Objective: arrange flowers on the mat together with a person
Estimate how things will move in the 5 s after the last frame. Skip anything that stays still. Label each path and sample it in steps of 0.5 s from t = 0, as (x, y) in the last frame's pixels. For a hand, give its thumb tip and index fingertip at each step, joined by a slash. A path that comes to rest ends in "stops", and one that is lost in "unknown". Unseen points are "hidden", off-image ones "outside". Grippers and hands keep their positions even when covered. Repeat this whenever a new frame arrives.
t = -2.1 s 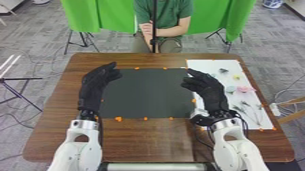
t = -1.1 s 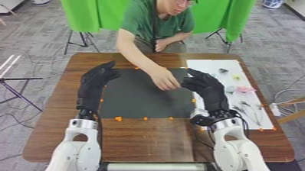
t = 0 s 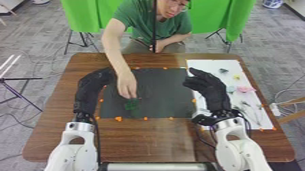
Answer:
curved green leafy stem: (132, 104) (125, 104) (118, 104) stops
thin three-branched sprig: (249, 112) (249, 112) (249, 112) (249, 112) (249, 112) (249, 112) (249, 112) (249, 111) (246, 105) (225, 79) (174, 82)
left robot hand: (114, 79)/(112, 68) (115, 79)/(112, 68) (115, 79)/(112, 68) (111, 81)/(108, 70) (107, 83)/(103, 71) (104, 84)/(100, 72) (104, 85)/(100, 74) (104, 86)/(100, 75) (103, 90)/(98, 79) (97, 97)/(92, 86) (96, 98)/(91, 87)
right robot hand: (183, 84)/(189, 69) (184, 84)/(190, 69) (184, 83)/(190, 69) (210, 81)/(217, 69) (243, 78)/(250, 69) (260, 83)/(269, 76) (254, 99)/(265, 92) (249, 112)/(262, 104) (248, 105)/(257, 100) (226, 81)/(234, 80) (175, 84)/(182, 81)
human hand on the left: (133, 94)/(135, 98) (128, 92)/(126, 96) (122, 90)/(116, 95) (131, 76)/(126, 81) (144, 59)/(141, 64) (152, 49)/(150, 53) stops
human hand on the right: (153, 44)/(150, 48) (153, 44)/(149, 48) (152, 44)/(148, 48) (153, 46)/(151, 50) (155, 48)/(155, 52) (156, 49)/(157, 53) stops

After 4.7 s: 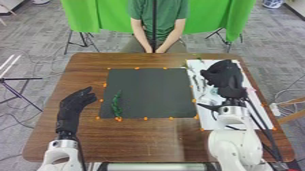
thin three-branched sprig: (201, 71) (156, 89) (142, 102) (141, 102) (139, 103) (139, 104) stops
left robot hand: (96, 99)/(91, 88) (95, 98)/(90, 87) (96, 97)/(91, 85) (96, 97)/(91, 86) (97, 97)/(92, 86) (97, 97)/(92, 86) (97, 97)/(92, 86) (98, 96)/(93, 85) (100, 97)/(96, 86) (102, 98)/(98, 87) (103, 97)/(98, 86)
right robot hand: (201, 73)/(208, 72) (158, 91)/(165, 88) (145, 102)/(152, 97) (143, 103)/(150, 98) (141, 104)/(148, 99) (140, 102)/(149, 96) (140, 97)/(152, 90) (162, 93)/(163, 80) (200, 90)/(203, 74) (219, 84)/(235, 69) (220, 83)/(233, 69)
human hand on the left: (152, 49)/(151, 53) (152, 49)/(151, 53) (152, 49)/(151, 53) (152, 49)/(151, 53) (152, 49)/(151, 53) (152, 49)/(151, 53) (152, 49)/(151, 53) (151, 45)/(150, 51) (134, 41)/(133, 48) (133, 64)/(134, 70) (202, 84)/(199, 90)
human hand on the right: (156, 49)/(157, 53) (156, 49)/(157, 53) (156, 49)/(157, 53) (156, 49)/(157, 53) (156, 49)/(157, 53) (156, 49)/(157, 53) (156, 49)/(157, 53) (154, 47)/(152, 52) (150, 44)/(147, 49) stops

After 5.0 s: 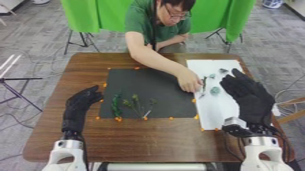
dark forked stem: (200, 86) (178, 87) (173, 96) (169, 103) stops
round teal flower: (215, 91) (215, 91) (215, 91) (215, 91) (215, 91) (215, 91) (215, 91) (215, 91) (213, 90) (186, 76) (151, 59)
left robot hand: (103, 97)/(98, 86) (102, 98)/(98, 87) (102, 98)/(97, 86) (102, 97)/(97, 86) (102, 97)/(96, 86) (102, 97)/(96, 86) (102, 97)/(97, 86) (102, 97)/(97, 85) (101, 97)/(95, 85) (92, 96)/(86, 85) (82, 95)/(74, 85)
right robot hand: (220, 83)/(233, 69) (221, 84)/(233, 71) (221, 84)/(232, 72) (221, 85)/(230, 72) (216, 88)/(222, 74) (208, 87)/(209, 78) (214, 90)/(217, 79) (210, 96)/(212, 86) (209, 94)/(210, 86) (184, 79)/(183, 71) (142, 68)/(139, 59)
human hand on the left: (202, 84)/(199, 90) (179, 87)/(177, 93) (154, 59)/(152, 65) (136, 36)/(135, 42) (141, 32)/(143, 36) (141, 35)/(142, 39) stops

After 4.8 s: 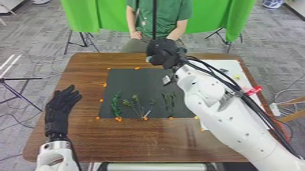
round teal flower: (151, 59) hidden hidden hidden (106, 103) stops
left robot hand: (81, 96)/(74, 85) (83, 94)/(74, 84) (84, 93)/(75, 82) (85, 91)/(76, 80) (85, 92)/(77, 81) (85, 94)/(77, 83) (89, 93)/(82, 82) (98, 90)/(94, 79) (110, 83)/(109, 72) stops
right robot hand: (150, 62)/(148, 53) (130, 77)/(127, 69) (110, 92)/(106, 84) (102, 100)/(99, 91) (104, 101)/(100, 92) (106, 86)/(101, 74) (145, 54)/(145, 33) (201, 50)/(209, 29) (194, 84)/(203, 68) (195, 84)/(203, 69) (196, 82)/(205, 67)
human hand on the left: (141, 35)/(142, 39) (141, 35)/(142, 39) (141, 35)/(142, 39) (141, 35)/(142, 39) (141, 35)/(142, 39) (141, 35)/(142, 39) (142, 34)/(142, 39) (135, 36)/(135, 41) (118, 41)/(118, 48) (206, 76)/(210, 83) (223, 85)/(227, 89)
human hand on the right: outside outside (152, 48)/(150, 52) (152, 48)/(150, 52) (152, 48)/(150, 52) (152, 47)/(150, 51) (159, 42)/(156, 46) (170, 35)/(166, 40) (172, 37)/(167, 40) (171, 38)/(166, 43) (171, 38)/(166, 43)

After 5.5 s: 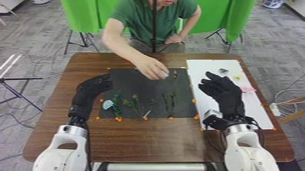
pale blue oval flower: (164, 75) (120, 85) (117, 86) stops
pink flower: (245, 89) (245, 89) (245, 89) (245, 89) (245, 89) (245, 89) (245, 89) (245, 89) (245, 89) (219, 83) (176, 73)
left robot hand: (112, 87)/(109, 75) (112, 87)/(110, 75) (112, 88)/(109, 76) (112, 88)/(109, 76) (111, 89)/(108, 77) (109, 90)/(107, 78) (108, 90)/(106, 78) (108, 90)/(106, 78) (107, 91)/(105, 79) (102, 93)/(99, 82) (93, 96)/(89, 85)
right robot hand: (199, 86)/(206, 73) (199, 86)/(206, 73) (199, 84)/(206, 71) (199, 84)/(206, 71) (210, 80)/(216, 68) (221, 76)/(226, 64) (232, 76)/(235, 65) (237, 88)/(240, 78) (240, 92)/(242, 83) (217, 86)/(217, 78) (175, 76)/(173, 67)
human hand on the left: (168, 72)/(164, 78) (121, 81)/(118, 87) (135, 38)/(131, 43) (144, 35)/(144, 42) stops
human hand on the right: (170, 38)/(165, 43) (170, 37)/(165, 41) (169, 37)/(165, 41) (171, 36)/(167, 41) (171, 36)/(168, 41) (172, 36)/(168, 41) (169, 32)/(166, 37) (161, 9)/(158, 13) outside outside outside

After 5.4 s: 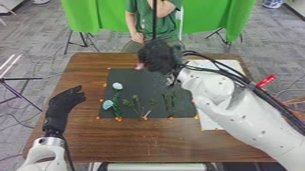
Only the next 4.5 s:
pink flower: (142, 66) (124, 92) (126, 96) (126, 97) (129, 99) stops
small pale blue flower: hidden (212, 76) (212, 76) (212, 76) (212, 76) hidden (212, 76) (212, 76) (203, 71) (193, 67)
left robot hand: (86, 98)/(81, 87) (90, 99)/(86, 88) (92, 99)/(88, 87) (93, 98)/(89, 87) (93, 98)/(89, 87) (93, 98)/(89, 87) (94, 97)/(90, 85) (96, 96)/(92, 84) stops
right robot hand: (142, 67)/(139, 58) (122, 91)/(115, 83) (125, 95)/(117, 87) (127, 95)/(118, 87) (132, 94)/(122, 85) (136, 75)/(129, 63) (191, 50)/(191, 33) (213, 77)/(224, 62) (217, 85)/(229, 71) (218, 84)/(230, 71)
human hand on the left: (143, 36)/(142, 42) (144, 36)/(143, 42) (144, 36)/(143, 42) (144, 36)/(143, 42) (144, 36)/(143, 42) (144, 36)/(143, 42) (124, 34)/(122, 41) (166, 62)/(165, 68) (186, 68)/(185, 74) (194, 66)/(193, 72)
human hand on the right: (151, 0)/(147, 1) (154, 12)/(150, 15) (173, 31)/(169, 36) (173, 32)/(169, 37) (173, 32)/(169, 37) (173, 32)/(169, 37) (173, 31)/(169, 37) (172, 32)/(168, 37) stops

